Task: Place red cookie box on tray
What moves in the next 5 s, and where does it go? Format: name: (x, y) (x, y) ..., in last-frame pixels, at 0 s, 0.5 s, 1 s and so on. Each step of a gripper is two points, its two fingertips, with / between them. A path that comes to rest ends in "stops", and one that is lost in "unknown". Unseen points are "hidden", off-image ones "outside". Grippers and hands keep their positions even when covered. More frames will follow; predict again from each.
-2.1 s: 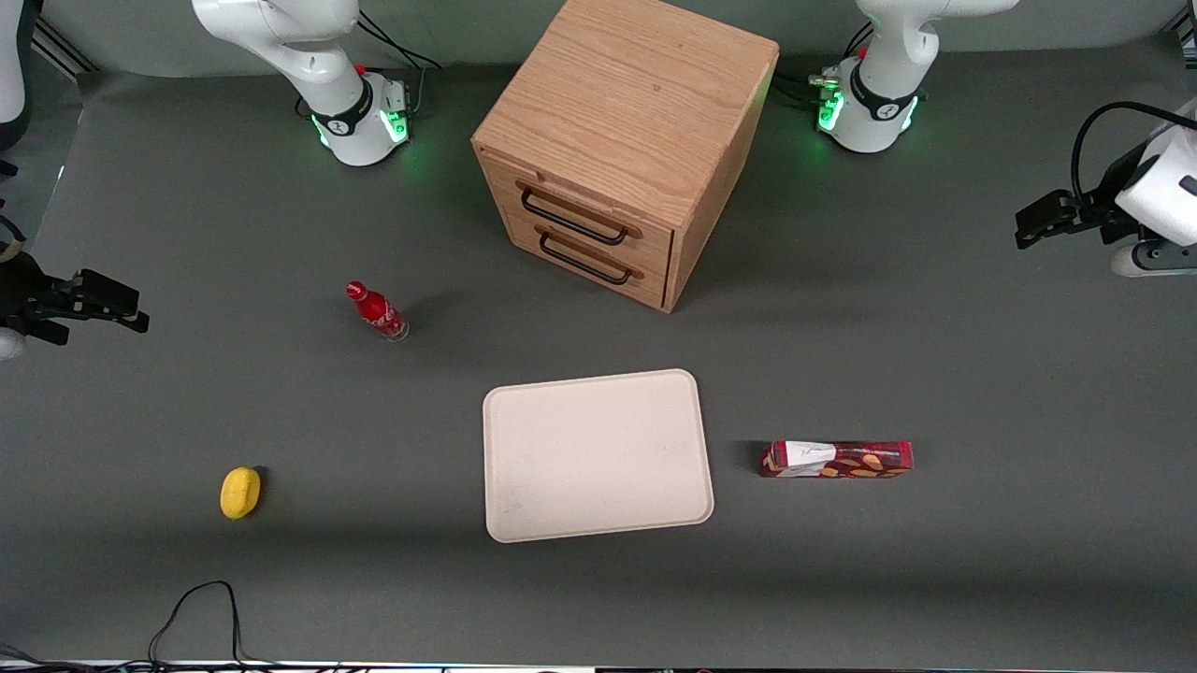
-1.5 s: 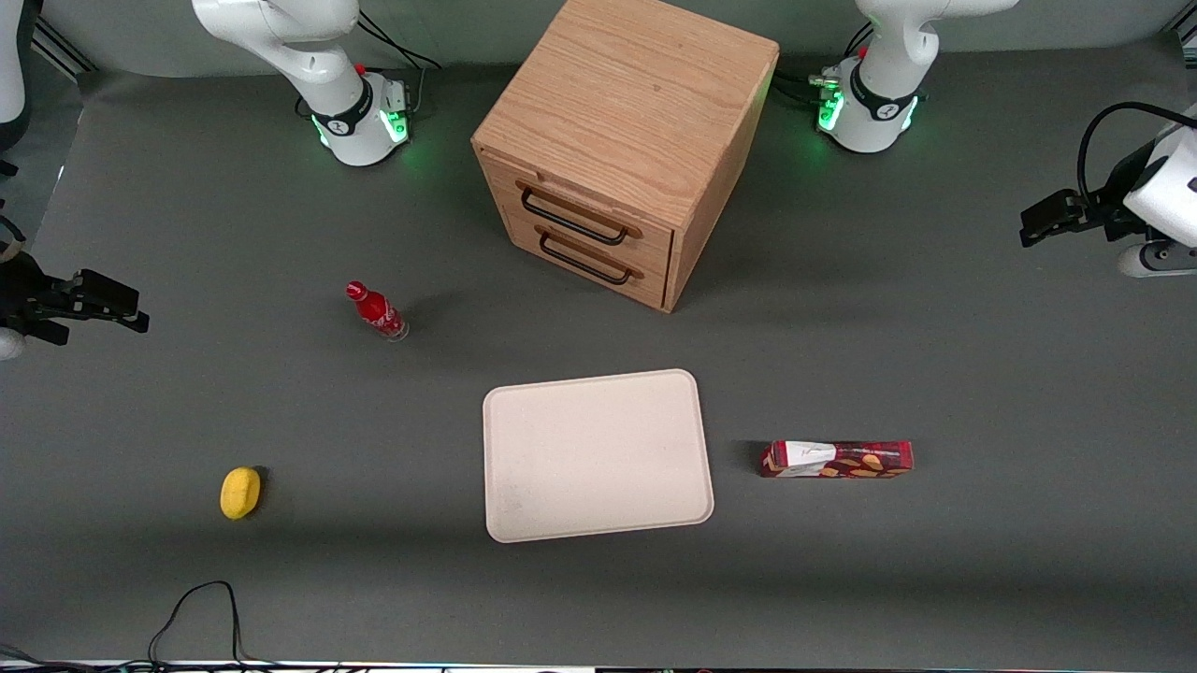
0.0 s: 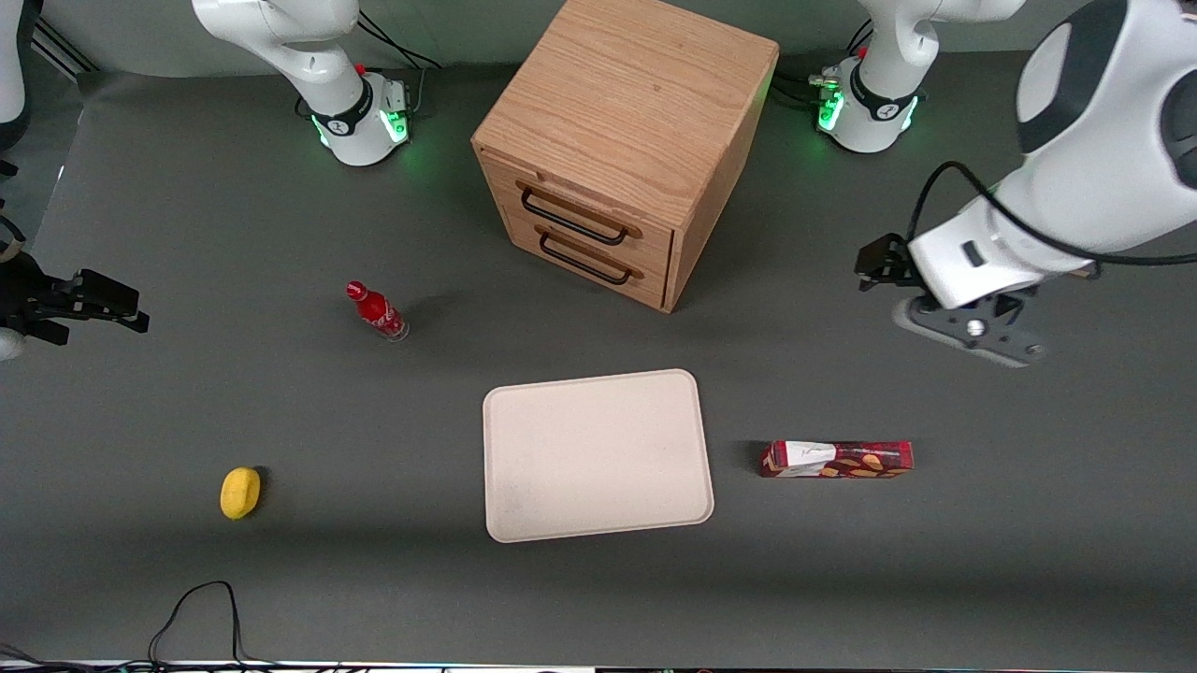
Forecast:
red cookie box: (836, 458) (836, 458) (836, 458) (836, 458) (836, 458) (836, 458) (836, 458) (836, 456) (841, 444) (872, 401) (902, 357)
gripper: (867, 284)/(939, 309) (900, 277)/(944, 341) (963, 309)/(976, 381) (922, 340)/(926, 409) (879, 396)/(884, 459) (840, 410)/(846, 467) (833, 413)/(839, 465) (833, 435)/(836, 462) (833, 448)/(834, 450) (872, 411)/(873, 413) (957, 318)/(958, 320)

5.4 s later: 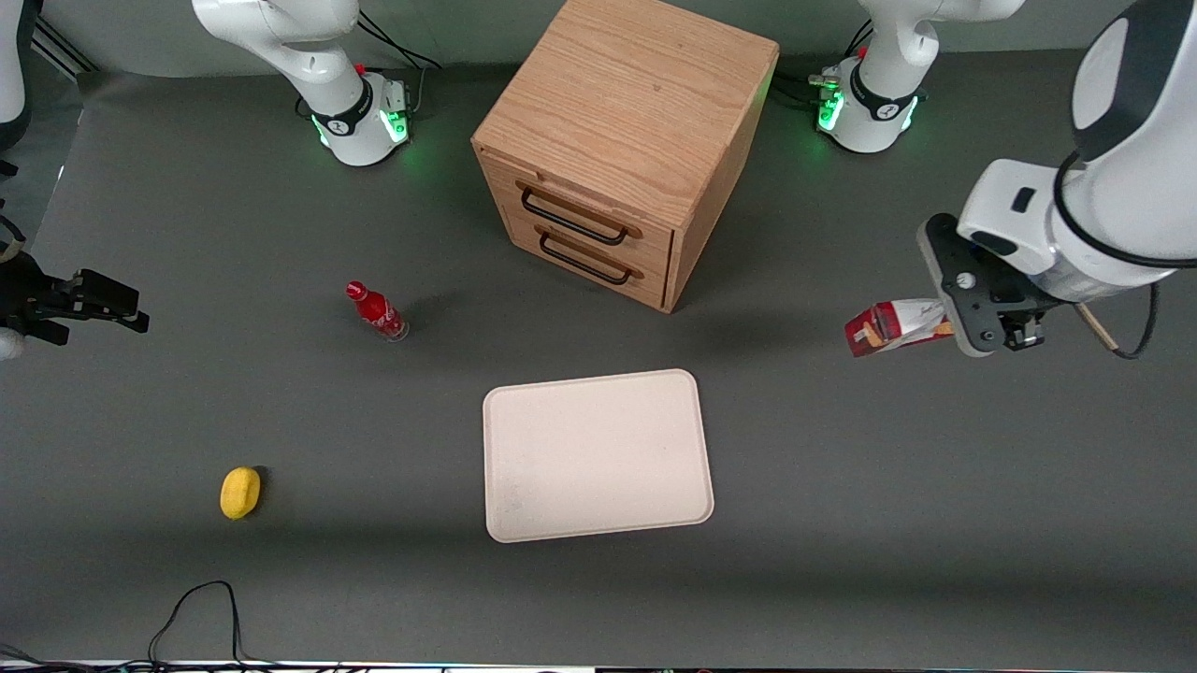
red cookie box: (928, 322) (823, 369) (719, 417) (686, 437) stops
gripper: (953, 306)/(954, 308) (803, 356)/(805, 358) (716, 416)/(718, 416) (679, 442)/(681, 442) (678, 440)/(680, 440) (678, 440)/(682, 439) (659, 446)/(702, 437) (708, 408)/(770, 399) (909, 312)/(981, 309) (1019, 274)/(1098, 273) (1015, 254)/(1092, 251)

